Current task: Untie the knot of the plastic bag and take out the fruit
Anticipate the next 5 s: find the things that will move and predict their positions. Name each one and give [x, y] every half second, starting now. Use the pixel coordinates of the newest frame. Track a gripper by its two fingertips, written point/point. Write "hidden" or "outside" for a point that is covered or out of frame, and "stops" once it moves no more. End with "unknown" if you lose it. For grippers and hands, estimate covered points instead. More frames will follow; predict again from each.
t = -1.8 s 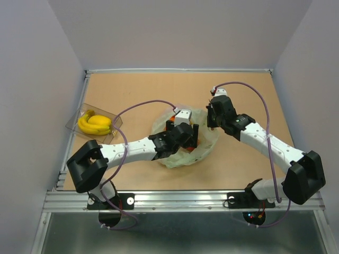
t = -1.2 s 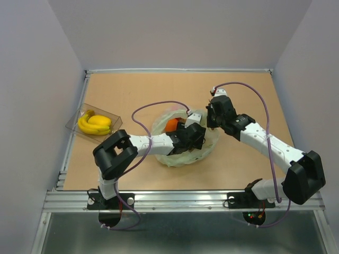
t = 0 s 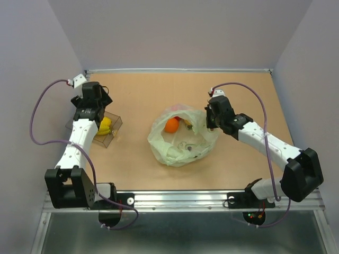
pale green plastic bag: [183, 136] [182, 136] [182, 136] [183, 136] [184, 136] [185, 136] [186, 136] [181, 132] stops
orange: [171, 125] [171, 125] [171, 125] [171, 125] [171, 125] hidden hidden hidden hidden [174, 109] [134, 91]
robot's left gripper: [91, 108]/[105, 98] [74, 118]/[86, 108] [78, 110]/[91, 101] [80, 117]/[94, 107] [91, 107]/[107, 98] [168, 120]/[186, 123] [170, 126]/[186, 132] [164, 118]/[179, 123] [165, 117]/[177, 120] [169, 110]/[183, 115] [134, 98]/[149, 97]

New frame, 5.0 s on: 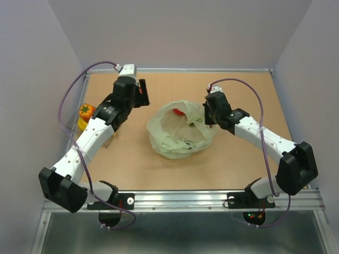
pale green plastic bag: [181, 130] [182, 129] [183, 130] [183, 130] [183, 130] [183, 130] [187, 131] [192, 130] [196, 127] [205, 133] [210, 141]
orange: [135, 91] [107, 110] [101, 126] [101, 132] stops
red apple: [180, 108] [180, 108] [180, 108] [180, 109] [180, 109] [180, 109] [181, 110] [184, 113] [196, 124] [192, 132] [198, 133]
yellow peach: hidden hidden hidden hidden [195, 115] [195, 115] [195, 115] [199, 114] hidden hidden [209, 146]
robot's left gripper: [134, 98]/[149, 97] [94, 112]/[108, 106] [93, 129]/[106, 122] [90, 132]/[102, 123] [94, 137]/[105, 129] [97, 139]/[111, 129] [114, 118]/[131, 111] [178, 119]/[192, 123] [171, 125]/[186, 127] [177, 125]/[192, 130] [187, 138]/[199, 145]
robot's right gripper: [207, 117]/[207, 117] [208, 119]/[208, 119] [208, 118]/[208, 118] [208, 120]/[208, 120] [208, 119]/[208, 119] [208, 118]/[208, 118] [211, 114]/[211, 114] [212, 107]/[212, 107] [197, 98]/[197, 98] [217, 124]/[217, 124] [220, 132]/[220, 132]

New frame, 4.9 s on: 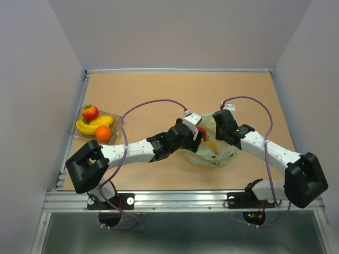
pale green plastic bag: [211, 141] [205, 139] [200, 139] [198, 140] [199, 140] [199, 139] [198, 138] stops
red apple: [199, 133] [193, 132] [188, 130] [188, 130] hidden hidden hidden [191, 103] [142, 92] [109, 115] [110, 118]
yellow peach: [210, 147] [204, 144] [199, 141] stops
robot's left gripper: [188, 133]/[200, 142] [178, 144]/[182, 145] [166, 140]/[177, 142] [167, 121]/[183, 122] [187, 122]/[201, 125] [179, 127]/[193, 132] [181, 125]/[194, 129] [183, 114]/[198, 118] [131, 96]/[147, 93] [99, 118]/[113, 112] [100, 120]/[117, 114]
robot's right gripper: [221, 133]/[221, 133] [217, 128]/[217, 128] [218, 138]/[218, 138] [215, 136]/[215, 136] stops

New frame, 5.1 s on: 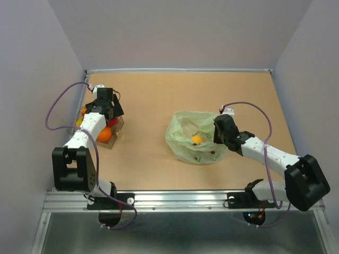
pale green plastic bag: [197, 137] [197, 137] [198, 137] [200, 138] [200, 140] [203, 141] [202, 141] [201, 141] [200, 141] stops
yellow peach: [197, 140] [198, 140] [199, 140] [200, 141] [203, 143] hidden hidden [182, 101] hidden hidden hidden
robot's left gripper: [100, 120]/[117, 114] [122, 105]/[140, 102] [191, 112]/[207, 120] [189, 141]/[202, 151] [192, 142]/[206, 151] [199, 140]/[212, 148] [193, 125]/[207, 131] [135, 91]/[151, 88] [76, 118]/[89, 107] [76, 134]/[87, 123] [72, 132]/[82, 120]

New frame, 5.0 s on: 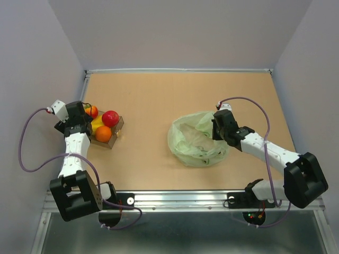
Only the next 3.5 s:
pale green plastic bag: [199, 139] [199, 139] [199, 139] [200, 134] [205, 132] stops
robot's left gripper: [72, 132]/[83, 120] [66, 132]/[76, 118] [65, 131]/[76, 116] [69, 119]/[83, 105] [84, 111]/[104, 104] [60, 147]/[82, 136] [54, 172]/[75, 160] [56, 171]/[77, 159]
robot's right gripper: [214, 133]/[214, 133] [214, 133]/[214, 133] [214, 133]/[214, 133] [217, 127]/[217, 127] [219, 115]/[236, 117] [248, 118]/[266, 119] [269, 134]/[286, 134] [267, 136]/[284, 136]

